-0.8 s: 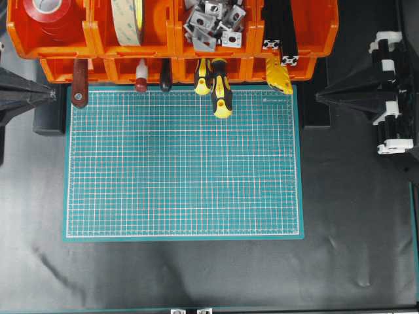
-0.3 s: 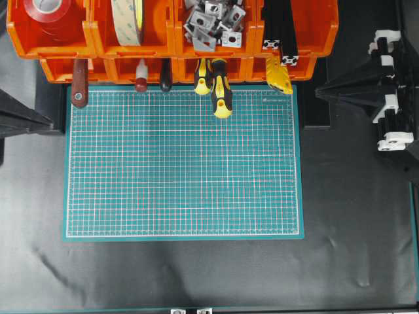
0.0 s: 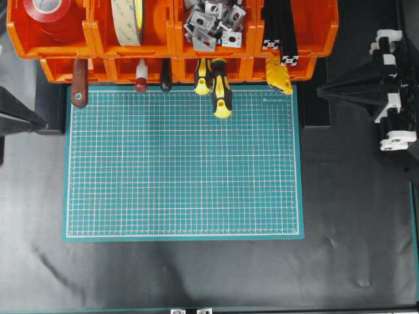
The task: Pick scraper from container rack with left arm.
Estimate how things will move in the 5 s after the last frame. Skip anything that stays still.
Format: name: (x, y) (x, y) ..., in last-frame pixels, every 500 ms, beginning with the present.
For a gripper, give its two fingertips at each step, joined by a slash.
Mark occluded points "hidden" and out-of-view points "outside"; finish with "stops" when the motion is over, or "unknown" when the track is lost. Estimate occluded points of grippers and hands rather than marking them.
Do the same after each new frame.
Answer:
wooden-handled scraper: (81, 51) (81, 51) (81, 51) (81, 51) (81, 51) (81, 51) (81, 51) (81, 51) (79, 52) (94, 105) (121, 149)
robot's left gripper: (46, 118)/(45, 123) (48, 109)/(48, 114) (72, 119)/(73, 123) (70, 120)/(71, 124) (61, 89)/(77, 132) (82, 82)/(93, 130) (81, 70)/(89, 116) (81, 81)/(85, 103) (74, 88)/(77, 103) (42, 106)/(47, 123) (93, 179)/(91, 194)
robot's right gripper: (320, 92)/(320, 85) (323, 93)/(322, 86) (331, 82)/(330, 75) (330, 83)/(330, 76) (330, 82)/(330, 74) (330, 79)/(330, 72) (331, 77)/(331, 70) (333, 75)/(333, 68) (337, 71)/(336, 64) (339, 70)/(339, 62) (341, 69)/(341, 61)

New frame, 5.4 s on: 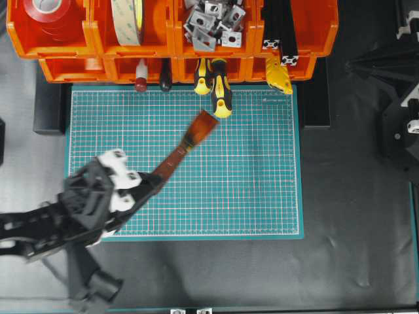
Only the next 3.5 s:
wooden-handled scraper: (181, 150) (194, 137) (196, 141) (198, 144) (197, 153) (186, 175) stops
robot's left gripper: (162, 178)/(156, 188) (186, 156)/(179, 165) (186, 160)/(179, 169) (193, 159)/(183, 174) (200, 144)/(178, 178) (176, 168)/(163, 210) (154, 164)/(153, 214) (91, 132)/(104, 182)
robot's right gripper: (349, 66)/(349, 58) (357, 59)/(356, 52) (359, 58)/(359, 51) (358, 59)/(358, 52) stops

